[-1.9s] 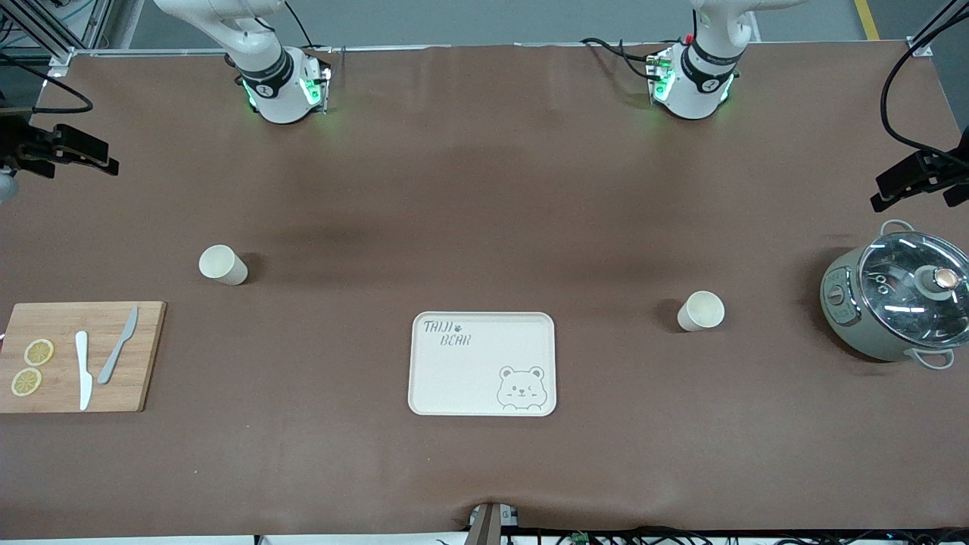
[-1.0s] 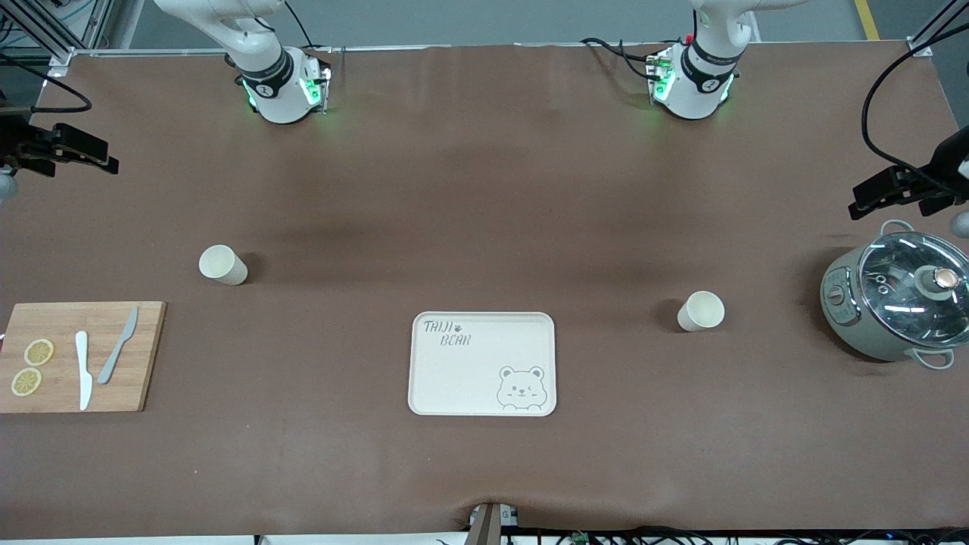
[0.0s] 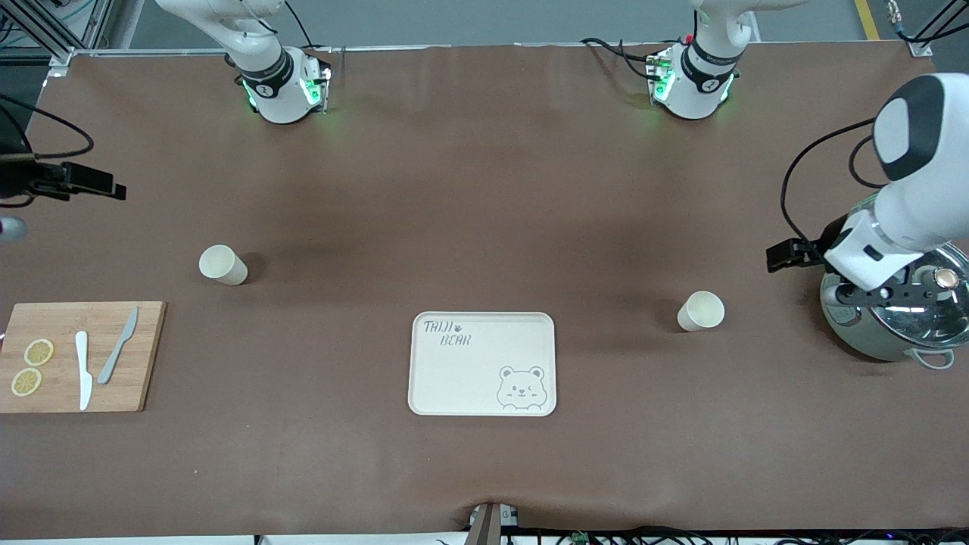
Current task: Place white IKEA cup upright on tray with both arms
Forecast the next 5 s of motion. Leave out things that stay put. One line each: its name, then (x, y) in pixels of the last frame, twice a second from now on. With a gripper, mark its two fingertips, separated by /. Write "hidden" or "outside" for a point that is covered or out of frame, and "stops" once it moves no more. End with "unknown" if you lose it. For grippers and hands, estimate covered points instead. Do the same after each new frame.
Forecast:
white cup: (700, 312) (700, 312) (700, 312) (700, 312) (700, 312) (702, 313) (694, 319) (663, 330) (620, 334) (575, 337) (529, 340)
robot's left gripper: (771, 268)/(824, 268) (716, 291)/(764, 286) (697, 314)/(737, 307) (709, 310)/(743, 303) (706, 308)/(732, 302) (713, 312)/(716, 311) (713, 318)/(714, 317) (670, 330)/(672, 329) (632, 333)/(634, 332) (577, 349)/(579, 348) (538, 340)/(540, 339)
robot's right gripper: (72, 195)/(124, 194) (99, 208)/(147, 208) (122, 199)/(165, 202) (133, 207)/(174, 211) (137, 218)/(176, 223) (137, 250)/(174, 257) (174, 250)/(206, 256) (195, 255)/(211, 257) (220, 262)/(224, 262) (220, 260)/(220, 260) (205, 259)/(206, 260)

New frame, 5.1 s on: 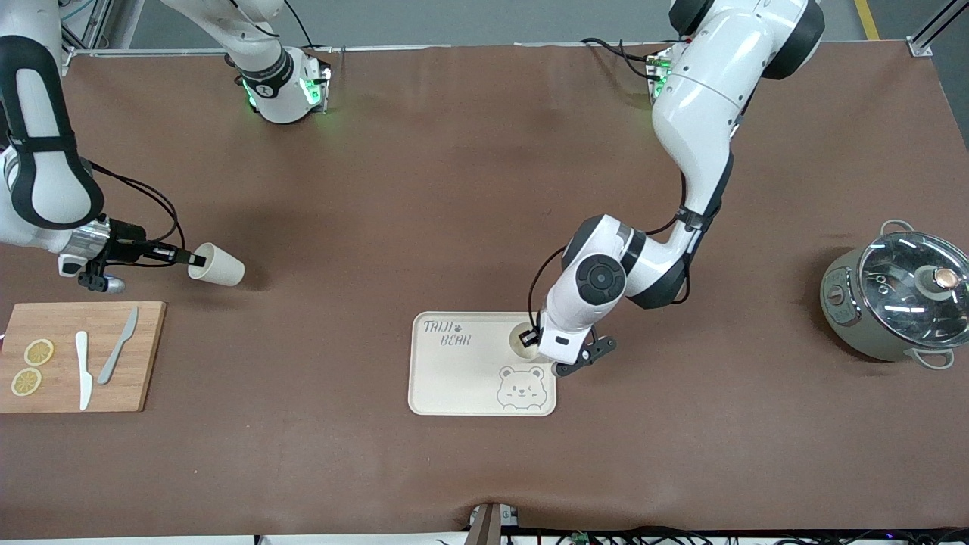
white cup: (216, 265) (230, 277) (315, 289) (384, 306) (431, 328) (433, 340) stops
robot's left gripper: (537, 338)/(539, 337) (531, 342)/(544, 334) (547, 348)/(584, 325) (647, 340)/(687, 311) (757, 316)/(805, 290) (839, 284)/(894, 260) (865, 248)/(924, 224) (877, 218)/(941, 196) (874, 214)/(939, 196) (878, 217)/(945, 203) (864, 207)/(930, 194)
robot's right gripper: (203, 262)/(204, 262) (216, 272)/(217, 272) (305, 276)/(306, 277) (379, 289)/(380, 290) (433, 315)/(434, 316) (430, 327)/(430, 329) (427, 315)/(433, 344) (413, 291)/(424, 333) (405, 306)/(415, 350) (363, 309)/(365, 358) (323, 278)/(323, 327)

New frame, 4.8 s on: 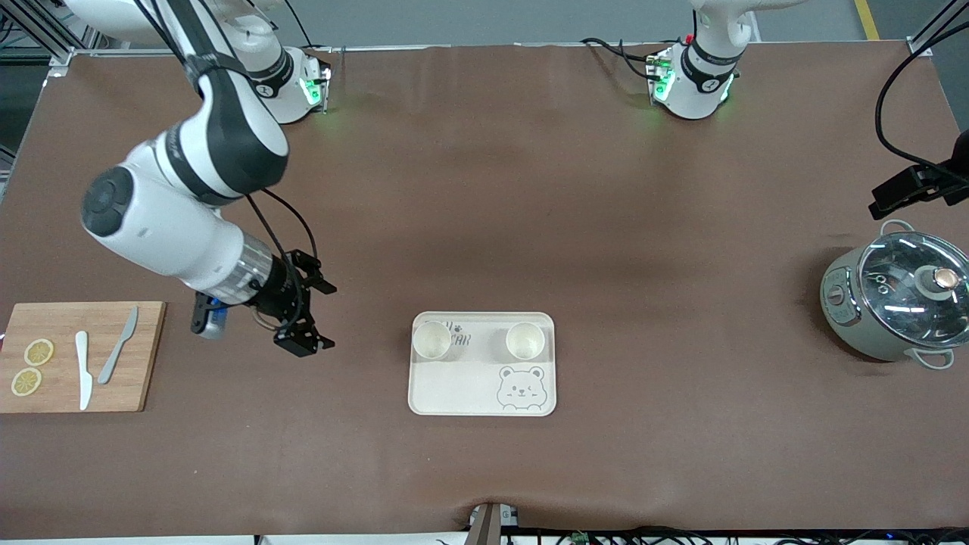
robot's left gripper: (875, 214)/(942, 201) (867, 194)/(934, 182) (864, 192)/(931, 181) (860, 196)/(926, 184) (855, 200)/(920, 189) (846, 209)/(909, 199) (847, 207)/(911, 198) (849, 206)/(913, 197) (851, 205)/(915, 196) (839, 203)/(905, 195) (847, 197)/(914, 189)
robot's right gripper: (333, 294)/(331, 344) (317, 269)/(326, 315) (195, 220)/(234, 252) (44, 190)/(99, 195) (32, 185)/(91, 178) (54, 186)/(113, 177) (58, 185)/(118, 176) (55, 184)/(116, 175) (55, 176)/(116, 176) stops

